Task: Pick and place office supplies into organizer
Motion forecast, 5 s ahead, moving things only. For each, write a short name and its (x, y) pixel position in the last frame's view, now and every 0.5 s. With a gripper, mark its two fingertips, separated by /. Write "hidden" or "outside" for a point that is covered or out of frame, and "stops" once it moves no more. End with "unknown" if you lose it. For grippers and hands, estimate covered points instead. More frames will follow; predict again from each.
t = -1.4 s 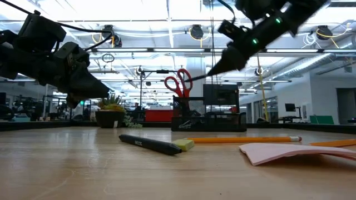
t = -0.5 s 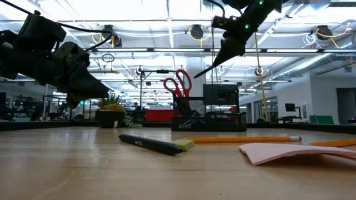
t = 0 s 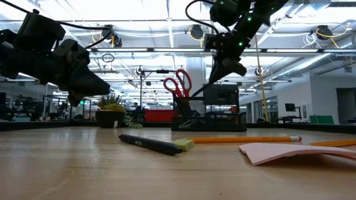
black pen: (199, 91) (197, 98) (195, 104) (194, 108) stops
robot's left gripper: (110, 92)/(110, 87) (111, 90)/(111, 85) (110, 93)/(110, 88) (109, 95)/(109, 91) (106, 100)/(106, 96) stops
robot's right gripper: (210, 81)/(210, 80) (204, 85)/(203, 84) (196, 85)/(193, 82) (203, 78)/(201, 74) (229, 74)/(227, 76) (273, 98)/(266, 102) (296, 116)/(288, 119) (293, 141)/(282, 142) (295, 159)/(286, 156) (298, 166)/(290, 161) (293, 159)/(292, 159)

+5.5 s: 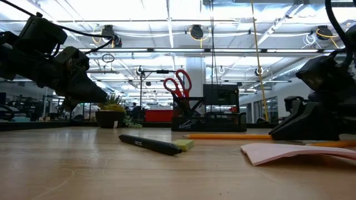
orange pencil: (239, 137) (221, 91) (208, 66) (205, 53) (205, 64) (205, 77) (206, 85) (207, 80) (202, 94) (201, 99) (201, 99)
robot's right gripper: (273, 139)/(273, 139) (246, 97)/(245, 96) (226, 62)/(226, 61) (223, 48)/(223, 48) (224, 56)/(224, 56) (218, 66)/(218, 65) (219, 72)/(219, 72) (222, 64)/(222, 64) (216, 72)/(215, 71) (214, 72)/(214, 71) (217, 93)/(218, 91)

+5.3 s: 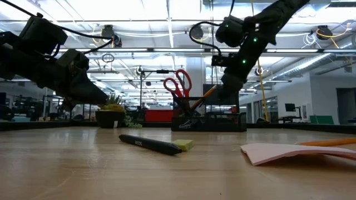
orange pencil: (201, 99) (196, 96) (192, 93) (192, 93) (194, 95) (197, 97) (199, 99) stops
orange pencil: (337, 142) (337, 142) (337, 142) (337, 142) (337, 142) (337, 142) (337, 142) (334, 142) (331, 142) (323, 141) (310, 140)
robot's right gripper: (220, 99)/(221, 98) (205, 85)/(205, 85) (217, 86)/(217, 86) (251, 69)/(250, 71) (306, 82)/(289, 95) (308, 71)/(294, 82) (297, 82)/(287, 85) (352, 128)/(338, 129) outside/(351, 142) (355, 153)/(353, 153) (314, 133)/(314, 133)

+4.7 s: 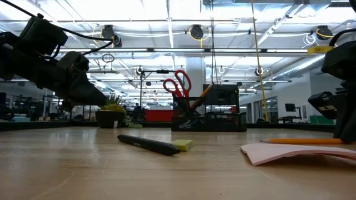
orange pencil: (318, 141) (305, 139) (305, 139) (303, 139) (293, 136) (286, 135) (281, 134) stops
robot's right gripper: (344, 151)/(341, 150) (309, 128)/(309, 128) (333, 142)/(333, 142) (321, 130)/(304, 131) (313, 135)/(305, 134) (286, 118)/(285, 118) (282, 116)/(280, 116) (277, 100)/(275, 101) (286, 116)/(282, 116) (295, 136)/(290, 133) (297, 144)/(294, 141)

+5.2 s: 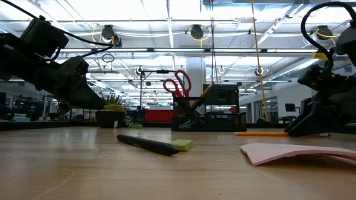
orange pencil: (281, 134) (279, 129) (277, 125) (270, 126) (272, 135) (280, 140) (283, 141) (284, 141) (285, 141) (279, 140) (271, 138)
robot's left gripper: (104, 108)/(105, 104) (104, 108)/(105, 105) (104, 108)/(105, 105) (104, 108)/(105, 104) (104, 108)/(105, 105) (104, 108)/(105, 104) (107, 103)/(108, 100) stops
robot's right gripper: (299, 146)/(295, 142) (305, 151)/(303, 150) (293, 139)/(293, 139) (278, 119)/(278, 119) (271, 117)/(271, 117) (295, 65)/(285, 75) (327, 128)/(307, 128) (327, 162)/(316, 157) (320, 169)/(313, 163) (309, 167)/(308, 166) (288, 151)/(287, 150)

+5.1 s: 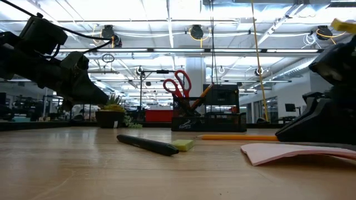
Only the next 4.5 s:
orange pencil: (269, 138) (253, 118) (239, 117) (224, 89) (222, 67) (219, 64) (209, 66) (203, 78) (202, 87) (195, 88)
robot's right gripper: (282, 145)/(281, 144) (265, 117)/(265, 116) (250, 115)/(250, 115) (235, 88)/(235, 87) (233, 65)/(233, 64) (228, 57)/(228, 57) (222, 58)/(222, 57) (215, 66)/(215, 66) (215, 72)/(215, 71) (208, 73)/(207, 72)

